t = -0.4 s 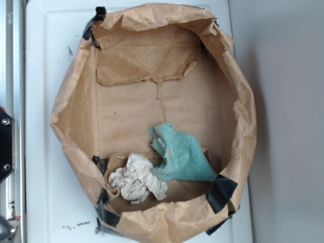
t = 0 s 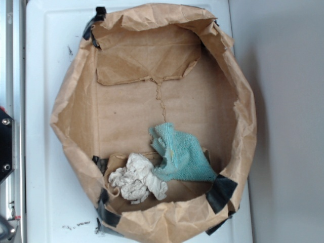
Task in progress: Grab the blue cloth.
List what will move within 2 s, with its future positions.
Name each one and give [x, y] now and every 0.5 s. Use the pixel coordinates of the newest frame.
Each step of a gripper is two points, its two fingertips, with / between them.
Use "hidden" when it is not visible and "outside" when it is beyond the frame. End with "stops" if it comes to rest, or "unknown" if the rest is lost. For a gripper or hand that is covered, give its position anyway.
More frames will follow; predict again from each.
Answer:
crumpled white paper: [137, 179] [137, 179] [137, 179] [136, 180] [129, 183]
robot's right gripper: outside [110, 78]/[107, 150] [112, 77]/[109, 148] [157, 108]/[156, 161] [169, 130]/[165, 173]

